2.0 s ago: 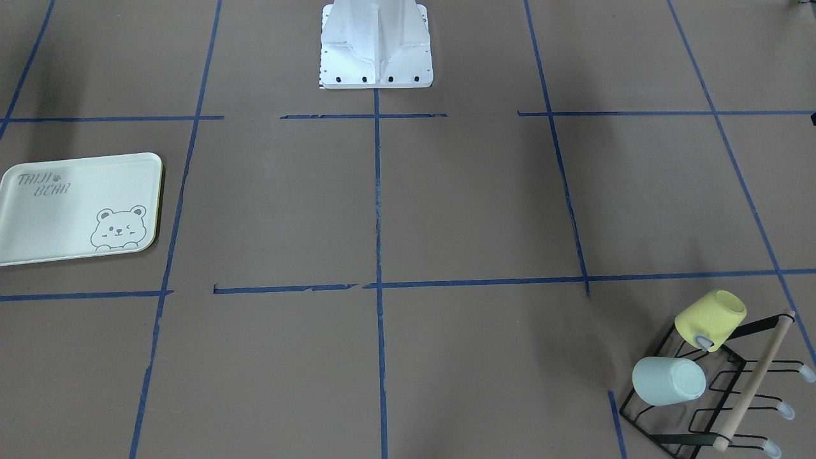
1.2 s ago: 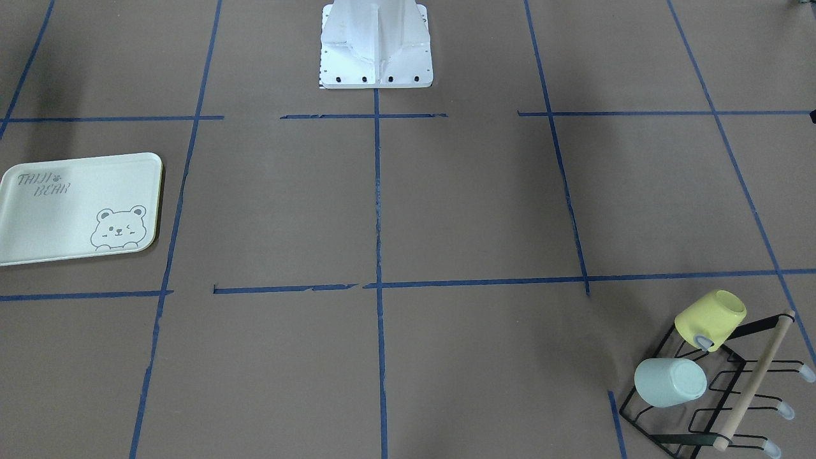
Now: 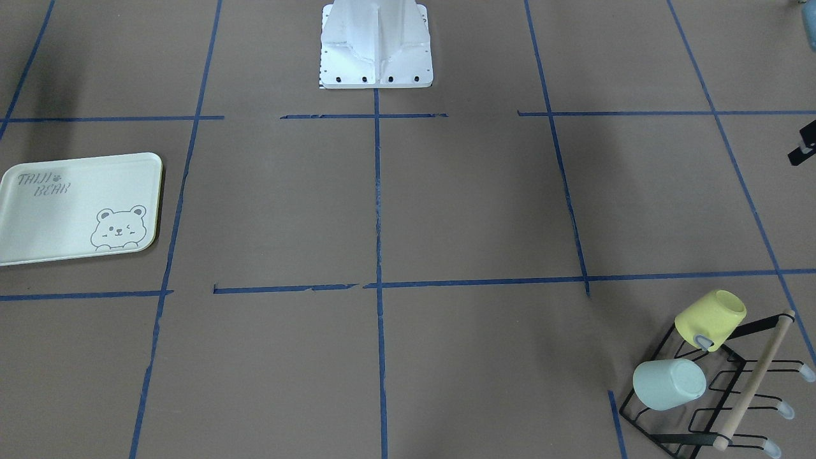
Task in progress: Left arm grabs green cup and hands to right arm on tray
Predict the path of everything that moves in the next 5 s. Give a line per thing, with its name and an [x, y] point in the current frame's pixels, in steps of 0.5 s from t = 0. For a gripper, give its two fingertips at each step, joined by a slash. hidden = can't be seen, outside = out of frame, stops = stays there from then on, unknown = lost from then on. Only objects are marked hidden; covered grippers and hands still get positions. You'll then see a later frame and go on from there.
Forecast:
pale green cup: [669, 381] [669, 381] [669, 381] [669, 381] [668, 382] [667, 383] [673, 381] [704, 370] [684, 315] [577, 248] [451, 197]
robot's left gripper: outside/[793, 162] [782, 242]/[732, 239] [762, 321]/[704, 326] [725, 351]/[669, 358] [719, 368]/[663, 375] [707, 372]/[653, 379] [696, 372]/[648, 379] [733, 372]/[690, 378] [741, 299]/[693, 308] [586, 209]/[550, 218] [469, 176]/[438, 180]
robot's right gripper: outside outside outside outside outside outside outside outside outside outside [32, 147]/outside

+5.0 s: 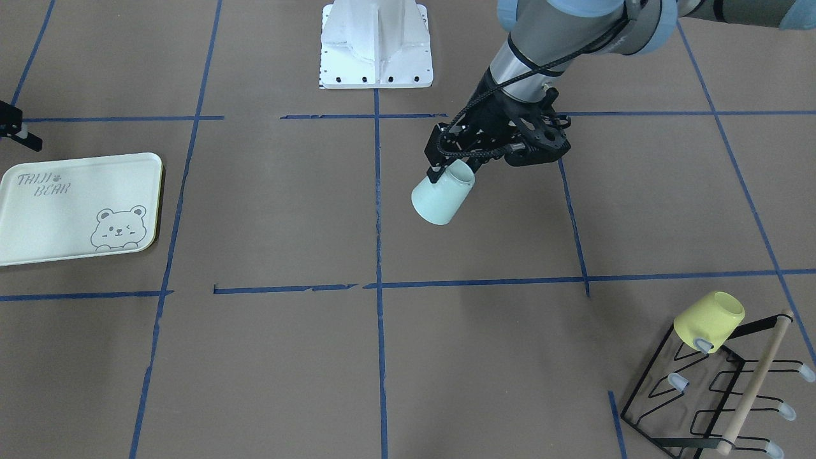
pale green cup: [442, 194] [419, 180] [396, 166] [378, 153] [391, 141] [402, 127] [397, 87] [387, 76] [377, 65] [371, 57] [371, 53]
robot's left gripper: [465, 175]/[434, 179] [410, 158]/[380, 154] [395, 142]/[370, 136] [397, 140]/[377, 133] [406, 135]/[392, 123] [416, 120]/[412, 108] [408, 82]/[409, 69] [390, 64]/[389, 52] [386, 60]/[385, 47] stops
robot's right gripper: [37, 147]/outside [124, 145]/[78, 170] [198, 135]/[153, 159] [253, 125]/[220, 149] [304, 91]/[280, 121] [317, 49]/[304, 92] [337, 24]/[327, 73] [352, 7]/[343, 59] [356, 3]/[348, 52] [362, 16]/[358, 42] [364, 28]/[364, 30]

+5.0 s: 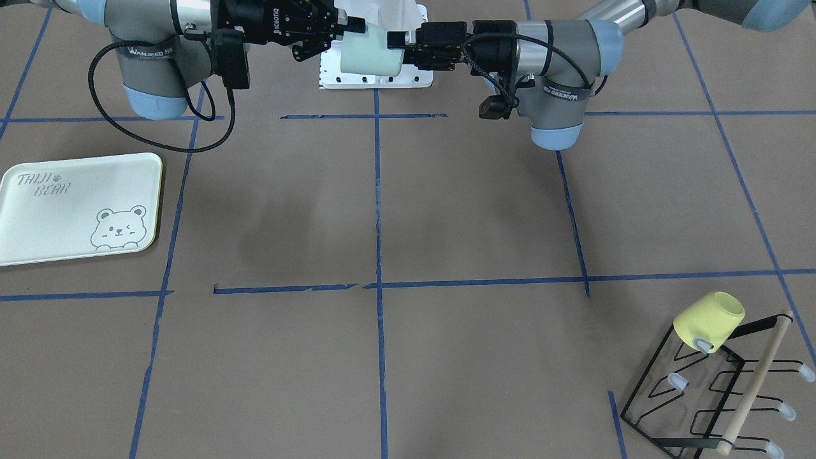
pale green cup: [371, 52] [365, 56] [342, 75] [275, 135] [193, 183] [105, 216] [60, 201] [40, 193] [55, 198] stops
robot's left gripper: [387, 55]/[386, 40] [395, 58]/[395, 39] [415, 104]/[415, 88] [466, 175]/[459, 168] [527, 212]/[508, 208] [584, 235]/[560, 233] [642, 239]/[615, 237] [663, 238]/[634, 236] [666, 234]/[638, 232] [666, 232]/[637, 230] [677, 226]/[647, 223]
robot's right gripper: [364, 28]/[364, 30] [365, 27]/[365, 29] [345, 44]/[345, 46] [282, 111]/[281, 112] [197, 176]/[197, 176] [111, 205]/[110, 206] [55, 182]/[53, 182] [56, 184]/[54, 185] [73, 191]/[71, 191] [84, 186]/[65, 190] [49, 154]/outside

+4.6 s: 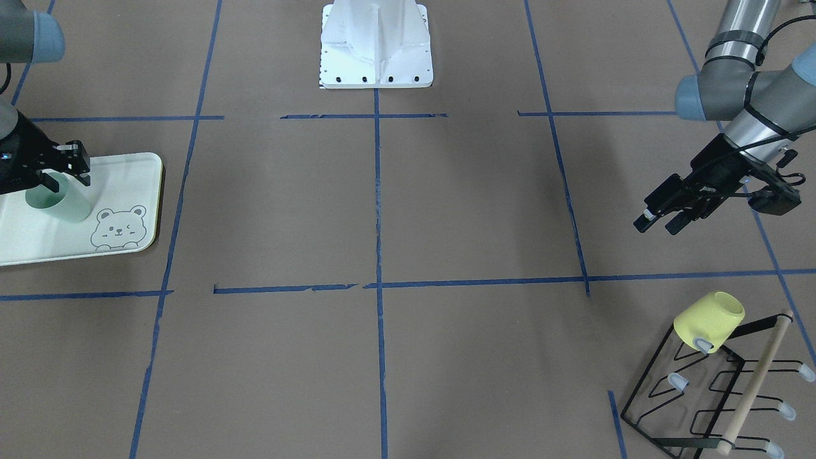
robot's left gripper: [667, 232]/[637, 230] [686, 220]/[656, 216] [793, 189]/[750, 182] outside outside/[808, 137] outside/[800, 118] outside/[797, 109] outside/[800, 107] outside/[802, 110] stops
robot's right gripper: [85, 183]/[57, 189] [34, 149]/outside outside outside outside outside outside outside outside outside outside

